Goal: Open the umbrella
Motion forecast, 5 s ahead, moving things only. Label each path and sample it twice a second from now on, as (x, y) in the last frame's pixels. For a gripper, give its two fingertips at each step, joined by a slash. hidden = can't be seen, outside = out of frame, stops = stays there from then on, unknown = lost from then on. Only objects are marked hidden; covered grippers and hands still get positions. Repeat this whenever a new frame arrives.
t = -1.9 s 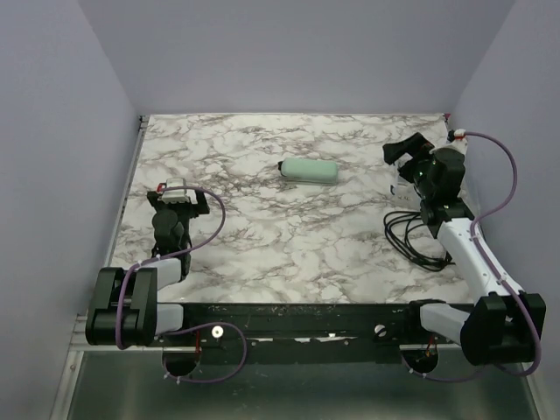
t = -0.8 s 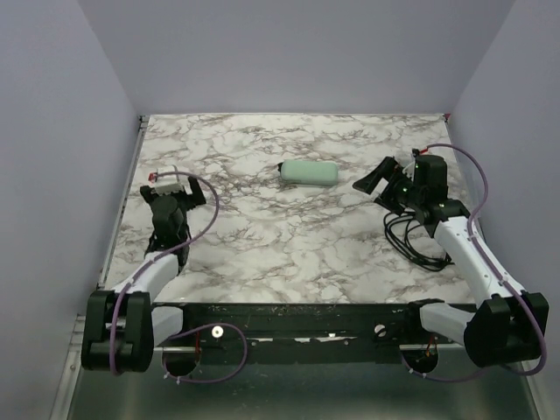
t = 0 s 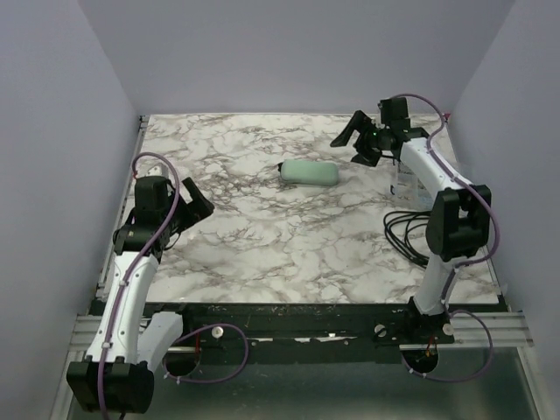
mint green umbrella case: (308, 171) (302, 175) (296, 179) (292, 182) (292, 182) (292, 182) (292, 182) (284, 183) (282, 183) (283, 171) (283, 153)
robot's left gripper: (187, 219)/(212, 205) (196, 234)/(222, 223) (200, 236)/(227, 227) (202, 236)/(229, 226) (219, 233)/(243, 224) (207, 243)/(233, 235) (205, 247)/(232, 239) (205, 246)/(232, 238) (204, 246)/(231, 238) (214, 222)/(239, 214) (232, 164)/(251, 158)
robot's right gripper: (332, 146)/(352, 160) (320, 147)/(337, 161) (308, 175)/(329, 187) (316, 186)/(337, 199) (317, 183)/(334, 198) (308, 172)/(324, 188) (301, 168)/(317, 181) (289, 173)/(303, 185) (277, 180)/(285, 187) (282, 162)/(289, 169) (280, 148)/(283, 156)

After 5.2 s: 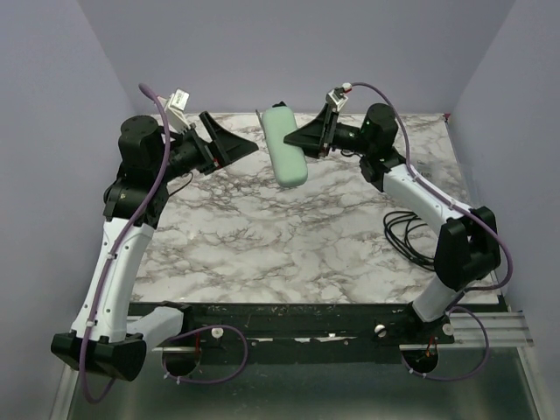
mint green umbrella case: (284, 145) (284, 143) (283, 146) (277, 161) (255, 202) (231, 247) (231, 262) (254, 274) (251, 274) (247, 264) (251, 239)
robot's left gripper: (239, 152)/(255, 143) (251, 134)/(262, 121) (269, 135)/(279, 124) (274, 138)/(276, 136) (234, 212)/(239, 211) (221, 243)/(228, 242) (231, 245)/(238, 244) (259, 256)/(263, 258) (255, 256)/(258, 261) (246, 245)/(252, 248) (256, 218)/(263, 218)
robot's right gripper: (284, 140)/(285, 147) (285, 136)/(283, 142) (282, 140)/(280, 146) (281, 145)/(281, 155) (318, 194)/(343, 196) (335, 229)/(362, 231) (337, 236)/(362, 240) (315, 236)/(328, 235) (318, 220)/(327, 234) (313, 223)/(325, 229) (293, 254)/(311, 234)

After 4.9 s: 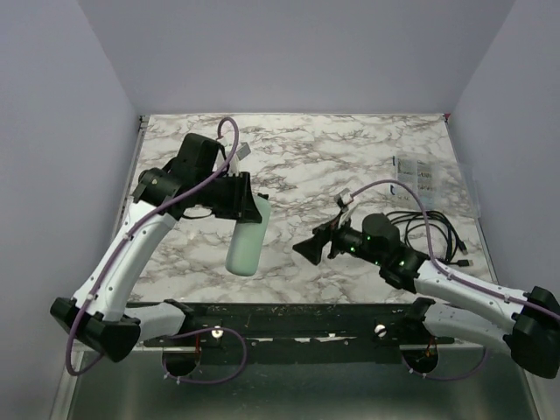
mint green umbrella case: (248, 235) (259, 251) (267, 252) (270, 252) (270, 255) (270, 255) (270, 255) (270, 252) (278, 244) (292, 221) (296, 213)
robot's left gripper: (253, 217)/(260, 218) (266, 236)/(273, 237) (276, 235)/(283, 236) (278, 235)/(285, 236) (277, 237)/(284, 238) (277, 237)/(284, 239) (277, 237)/(284, 239) (279, 235)/(285, 237) (286, 228)/(292, 231) (303, 202)/(308, 205) (306, 197)/(311, 199)
robot's right gripper: (295, 243)/(313, 229) (291, 258)/(307, 230) (287, 254)/(301, 225) (282, 254)/(292, 231) (282, 245)/(291, 229) (282, 245)/(287, 236) (286, 241)/(286, 240) (287, 238)/(288, 238) (293, 236)/(294, 236) (296, 231)/(296, 231) (297, 232)/(297, 232)

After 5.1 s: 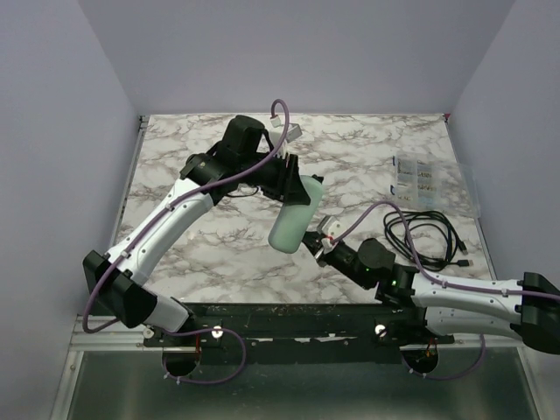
mint green umbrella case: (296, 213) (293, 201) (294, 192) (294, 190) (292, 186) (286, 183) (276, 186) (272, 191) (274, 201) (287, 216) (291, 218)
robot's left gripper: (304, 196)/(310, 199) (295, 182)/(302, 182) (291, 170)/(298, 169) (289, 168)/(295, 167) (285, 167)/(292, 165) (279, 165)/(287, 163) (265, 173)/(272, 170) (261, 180)/(267, 178) (268, 177)/(275, 179) (287, 195)/(291, 198) (295, 197)/(296, 202)
robot's right gripper: (297, 232)/(297, 232) (295, 234)/(296, 233) (292, 236)/(292, 235) (290, 236)/(290, 236) (283, 234)/(283, 234) (281, 229)/(281, 228) (281, 227)/(281, 227) (272, 231)/(292, 225) (295, 241)/(311, 223) (295, 228)/(313, 210) (289, 248)/(291, 223)

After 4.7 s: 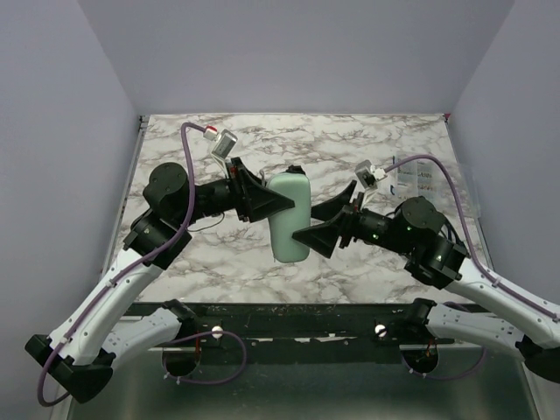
mint green umbrella case: (289, 217) (293, 219) (294, 214) (300, 196) (306, 185) (305, 188) (303, 190) (303, 193) (301, 198) (297, 204) (297, 207)
robot's left gripper: (290, 195)/(293, 199) (295, 195)/(296, 200) (284, 188)/(294, 204) (258, 194)/(275, 210) (262, 223)/(277, 243) (280, 226)/(290, 246) (291, 228)/(295, 236) (294, 234)/(294, 234) (291, 235)/(291, 235) (288, 229)/(288, 229) (286, 218)/(286, 218)
robot's right gripper: (294, 232)/(304, 211) (287, 244)/(287, 228) (288, 237)/(290, 230) (290, 218)/(299, 216) (296, 202)/(307, 201) (296, 210)/(307, 209) (293, 213)/(303, 213) (292, 214)/(302, 214) (292, 221)/(301, 220) (291, 228)/(299, 226) (291, 231)/(299, 230)

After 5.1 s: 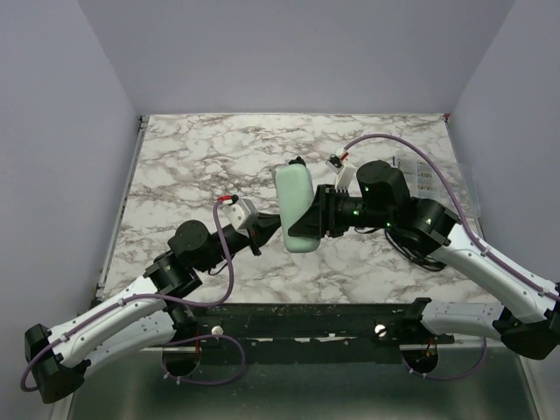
mint green umbrella case: (297, 207) (295, 210) (296, 211) (301, 214) (300, 218) (287, 217) (280, 222) (287, 222) (286, 221) (287, 221) (274, 215)
robot's left gripper: (286, 216)/(286, 216) (280, 207)/(280, 207) (277, 203)/(277, 203) (241, 195)/(271, 209) (226, 216)/(254, 229) (219, 247)/(245, 259) (215, 249)/(241, 261) (214, 248)/(240, 260) (214, 248)/(240, 259) (210, 247)/(238, 256) (208, 246)/(236, 254)
robot's right gripper: (291, 231)/(299, 229) (290, 235)/(299, 233) (289, 234)/(297, 232) (294, 233)/(304, 233) (293, 234)/(304, 236) (278, 230)/(290, 231) (270, 217)/(299, 220) (274, 215)/(300, 218) (279, 217)/(305, 219) (280, 226)/(304, 224) (276, 222)/(296, 220)

